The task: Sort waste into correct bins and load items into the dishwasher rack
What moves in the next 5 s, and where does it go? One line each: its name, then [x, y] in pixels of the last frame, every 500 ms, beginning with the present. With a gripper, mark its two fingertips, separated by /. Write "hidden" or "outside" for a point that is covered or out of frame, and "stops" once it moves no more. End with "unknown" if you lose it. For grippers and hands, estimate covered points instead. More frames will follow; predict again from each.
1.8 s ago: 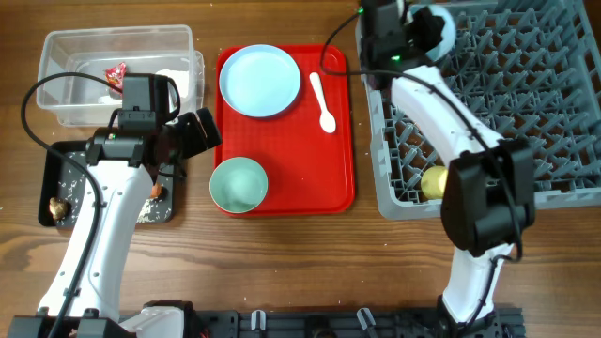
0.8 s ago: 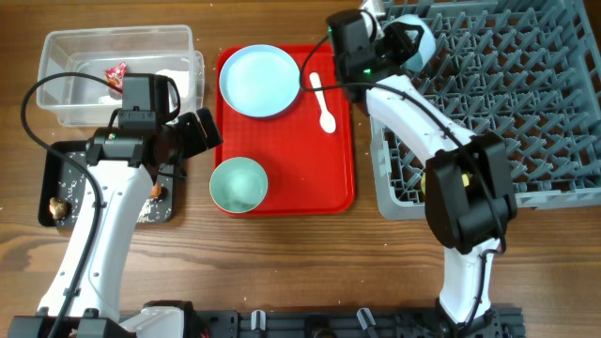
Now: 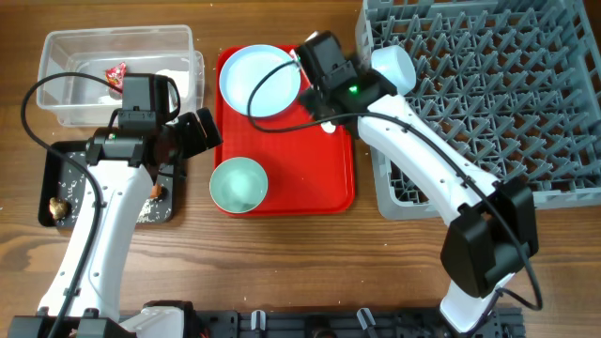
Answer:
mint green bowl: [239, 185] [239, 185] [241, 184] [246, 180] hidden hidden hidden [435, 105] [421, 125] [407, 145] [407, 145]
robot's left gripper: [172, 148]/[215, 130] [168, 144]/[211, 125] [126, 148]/[168, 119] stops
robot's right gripper: [314, 100]/[348, 75] [257, 165]/[282, 164] [268, 178]/[271, 178] [270, 180]/[270, 181] [416, 84]/[417, 84] [450, 87]/[450, 86] [451, 101]/[451, 101] [445, 97]/[446, 97] [380, 123]/[398, 100] [329, 92]/[363, 70] [256, 85]/[298, 81]

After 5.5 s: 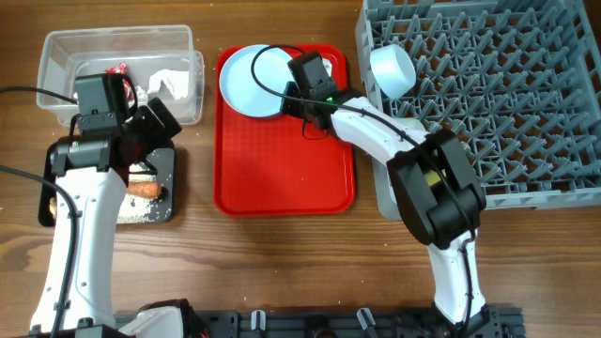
light blue plate: [260, 81] [263, 110] [281, 131] [301, 107] [322, 84] [354, 67] [404, 62] [444, 58] [448, 58] [451, 57] [453, 57]
robot's right gripper: [287, 98]/[300, 102] [302, 118]/[303, 119] [321, 131]/[321, 132] [324, 136]/[325, 136] [349, 92]/[350, 91] [466, 48]/[466, 48] [517, 39]/[517, 39] [460, 50]/[500, 48] [409, 13]/[466, 12] [313, 84]/[344, 77] [317, 108]/[336, 104]

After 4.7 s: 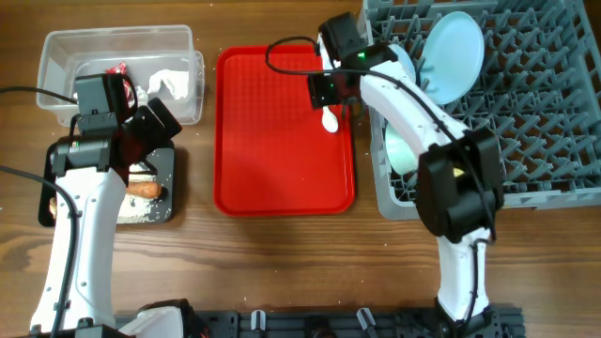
white plastic spoon: [323, 103] [323, 103] [322, 109] [358, 91] [391, 120] [425, 149] [439, 161] stops
robot's left gripper: [126, 148]/[167, 119] [126, 148]/[167, 119] [126, 148]/[167, 119] [126, 148]/[167, 119] [126, 148]/[167, 119] [126, 148]/[167, 119] [126, 148]/[167, 119] [125, 148]/[167, 119] [125, 148]/[166, 119] [124, 147]/[165, 118] [126, 151]/[175, 133]
robot's right gripper: [314, 96]/[340, 91] [318, 106]/[332, 103] [322, 112]/[325, 111] [355, 94]/[359, 93] [455, 140]/[460, 140] [432, 128]/[470, 131] [422, 121]/[479, 115] [433, 141]/[487, 139] [419, 174]/[468, 169] stops

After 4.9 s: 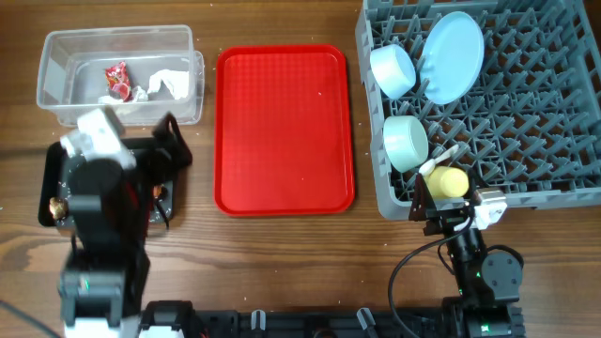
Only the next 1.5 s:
robot's left gripper: [122, 136]/[171, 115] [143, 180]/[187, 169] [150, 184]/[192, 174] [150, 184]/[193, 174]

